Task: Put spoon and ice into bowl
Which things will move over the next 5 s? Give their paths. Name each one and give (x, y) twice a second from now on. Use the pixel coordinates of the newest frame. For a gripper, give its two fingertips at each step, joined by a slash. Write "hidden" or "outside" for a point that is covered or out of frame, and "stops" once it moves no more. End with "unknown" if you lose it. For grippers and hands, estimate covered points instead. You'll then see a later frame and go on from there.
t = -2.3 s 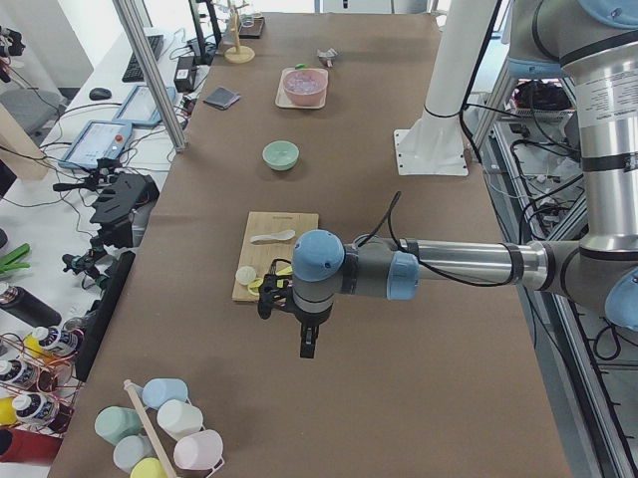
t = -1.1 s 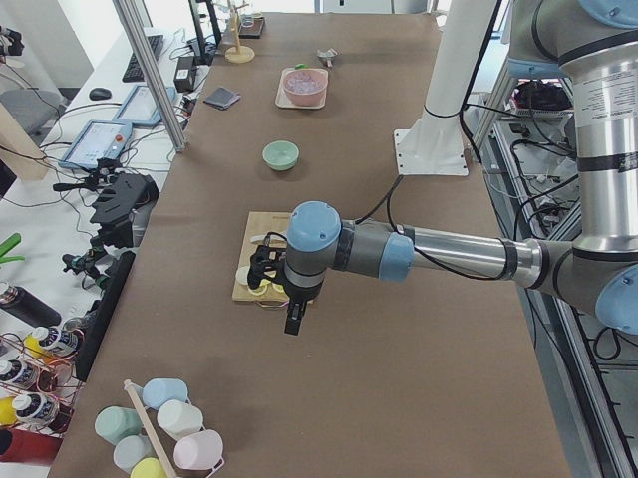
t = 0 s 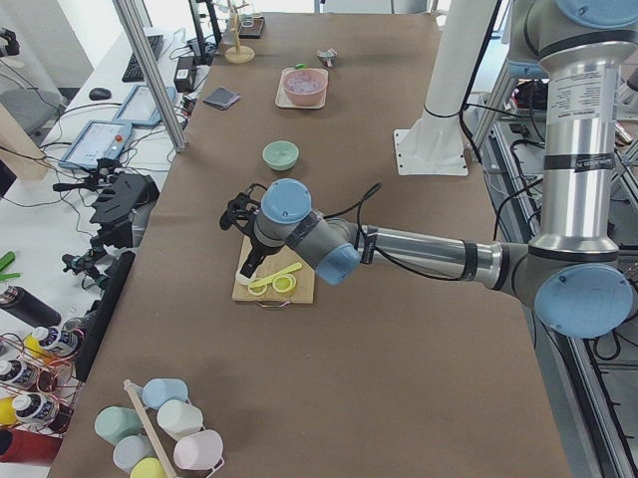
white spoon: hidden (273, 236) (273, 236) (273, 233) (272, 223) (271, 212) (271, 198) (275, 177) (279, 158) (275, 161) hidden
robot's left gripper: (249, 273)/(269, 245) (257, 247)/(266, 221) (258, 245)/(265, 221) (261, 252)/(266, 230) (266, 245)/(269, 231) (267, 233)/(268, 229) (264, 198)/(264, 193) (274, 166)/(273, 162) (277, 162)/(276, 159) (278, 166)/(276, 156) (279, 176)/(282, 157)
robot's right gripper: (323, 4)/outside (315, 24)/(313, 17) (310, 52)/(312, 43) (309, 64)/(312, 54) (308, 64)/(311, 54) (308, 64)/(311, 54) (308, 65)/(311, 55) stops

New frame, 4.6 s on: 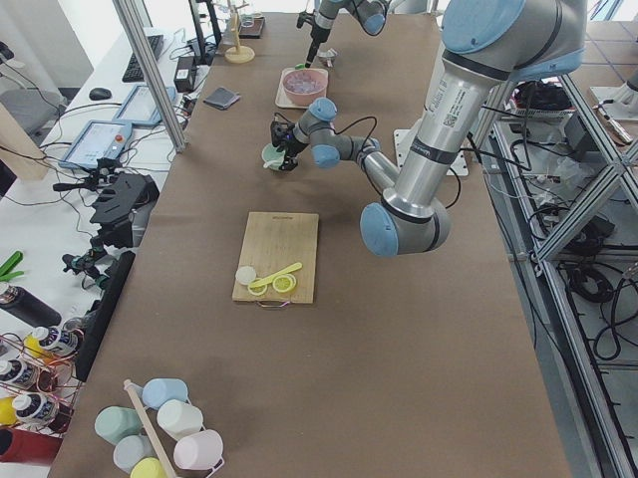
clear ice cube: (304, 87) (304, 87) (304, 87) (304, 87) (304, 87) (304, 87) (304, 87) (304, 87) (301, 82) (297, 92) (292, 105)
robot's left gripper: (279, 168)/(278, 155) (275, 184)/(281, 164) (268, 204)/(278, 184) (268, 207)/(278, 187) (269, 208)/(279, 188) (269, 209)/(279, 189) (269, 209)/(279, 189) (269, 209)/(279, 189) (269, 208)/(279, 188) (255, 217)/(269, 197) (238, 252)/(257, 230)
robot's right gripper: (307, 68)/(311, 58) (306, 72)/(310, 61) (303, 81)/(307, 71) (303, 87)/(306, 78) (304, 90)/(307, 81) (305, 91)/(307, 83) (306, 92)/(308, 85) (305, 89)/(306, 85) (298, 84)/(299, 80) (293, 88)/(294, 85) (292, 108)/(293, 105)

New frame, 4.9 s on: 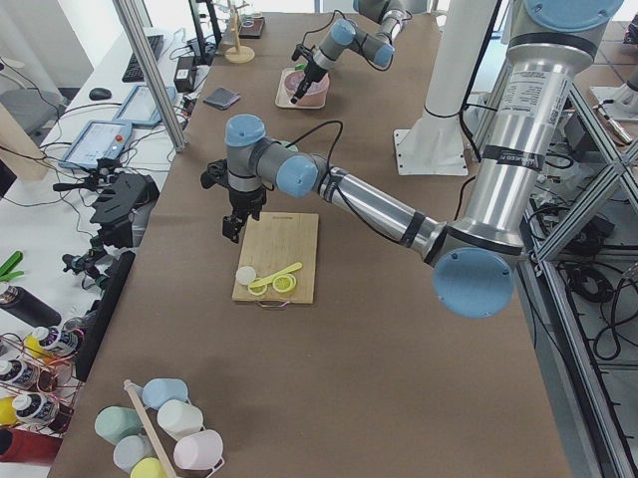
clear ice cube: (293, 102) (288, 123) (283, 143) (284, 152) (284, 154) stops
robot's left gripper: (236, 243)/(255, 222) (249, 282)/(265, 257) (254, 295)/(268, 269) (258, 302)/(272, 275) (269, 318)/(280, 290) (278, 337)/(286, 305) (296, 351)/(303, 315) (304, 350)/(311, 314) (304, 350)/(311, 314) (301, 347)/(309, 312) (303, 352)/(311, 317)
robot's right gripper: (292, 104)/(294, 101) (286, 126)/(288, 123) (284, 145)/(287, 141) (285, 152)/(291, 143) (273, 136)/(284, 126) (284, 97)/(290, 87) (289, 61)/(290, 48) (303, 25)/(299, 14) (332, 7)/outside (346, 0)/outside outside

